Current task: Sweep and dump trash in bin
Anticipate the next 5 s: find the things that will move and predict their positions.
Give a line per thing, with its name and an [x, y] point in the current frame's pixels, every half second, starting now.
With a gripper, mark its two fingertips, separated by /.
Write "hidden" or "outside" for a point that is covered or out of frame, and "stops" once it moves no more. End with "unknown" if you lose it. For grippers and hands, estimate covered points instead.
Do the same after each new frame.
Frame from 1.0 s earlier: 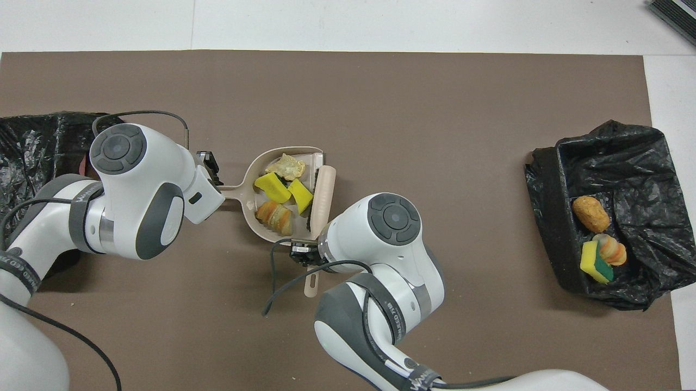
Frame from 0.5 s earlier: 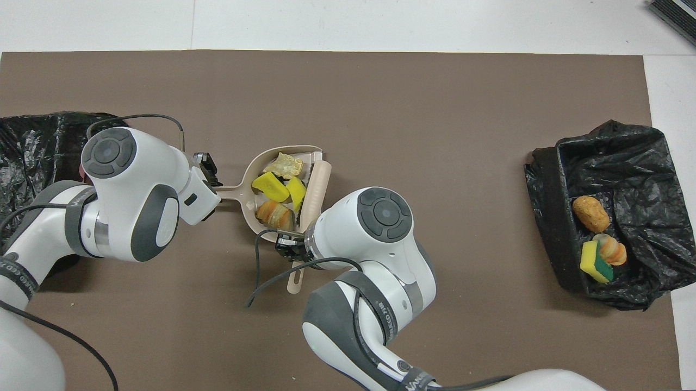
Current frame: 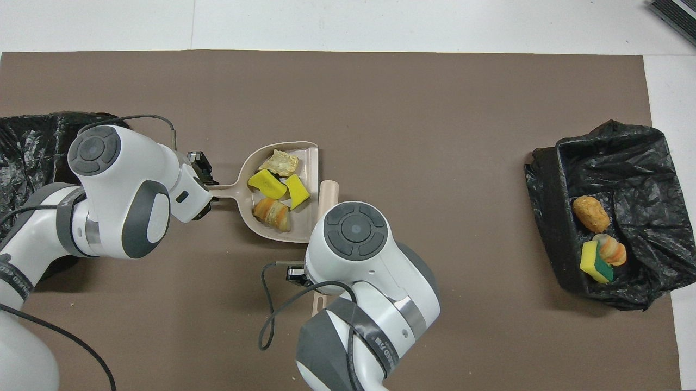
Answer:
beige dustpan: [273, 191] [253, 178] [193, 170] [117, 171] [29, 189] [0, 196] hidden hidden hidden [22, 153] [63, 154]
beige hand brush: [324, 242] [339, 290] [340, 319] [341, 337] stops
yellow sponge piece: [266, 184] [247, 172] [188, 163] [110, 164] [27, 181] hidden hidden hidden hidden hidden hidden
yellow sponge piece: [297, 191] [277, 178] [219, 170] [142, 171] [48, 190] [3, 196] [5, 184] [12, 172] [15, 168] hidden hidden
pale crinkled pastry: [281, 163] [260, 150] [203, 140] [127, 139] [34, 158] hidden [10, 152] [14, 141] [16, 136] hidden [16, 136]
striped bread piece: [272, 213] [252, 202] [194, 196] [118, 199] [29, 221] hidden [0, 213] [12, 206] [17, 202] stops
robot's left gripper: [213, 196]/[213, 183] [193, 185]/[193, 172] [143, 170]/[144, 156] [34, 182]/[35, 167] outside outside outside outside outside outside outside
robot's right gripper: [328, 284]/[316, 283] [351, 332]/[338, 333] [348, 383]/[337, 385] [351, 383]/[336, 384] [370, 354]/[332, 351] [414, 262]/[371, 252] [467, 217]/[415, 208] [492, 206]/[437, 196] [594, 184]/[532, 169] [641, 192]/[573, 179] [644, 188]/[577, 175]

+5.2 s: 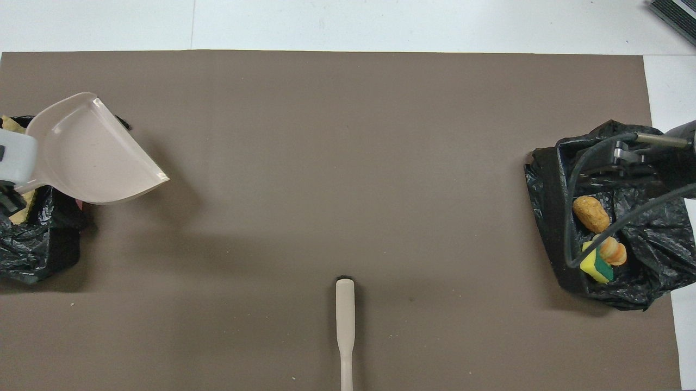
beige dustpan: [84, 154] [170, 163] [253, 170] [323, 172] [348, 173] stops
robot's left gripper: [14, 199]/[1, 186] [131, 210]/[116, 203] [244, 219]/[229, 217] [323, 220]/[309, 219] [354, 220]/[338, 220] [333, 188]/[292, 193] [257, 157]/[215, 159] [171, 147]/[124, 145] [96, 161]/[43, 164] [60, 186]/[0, 191] [46, 200]/outside
robot's right gripper: [647, 188]/[579, 175] [638, 190]/[572, 183] [643, 189]/[577, 182] [650, 189]/[584, 181] [656, 189]/[590, 180] stops

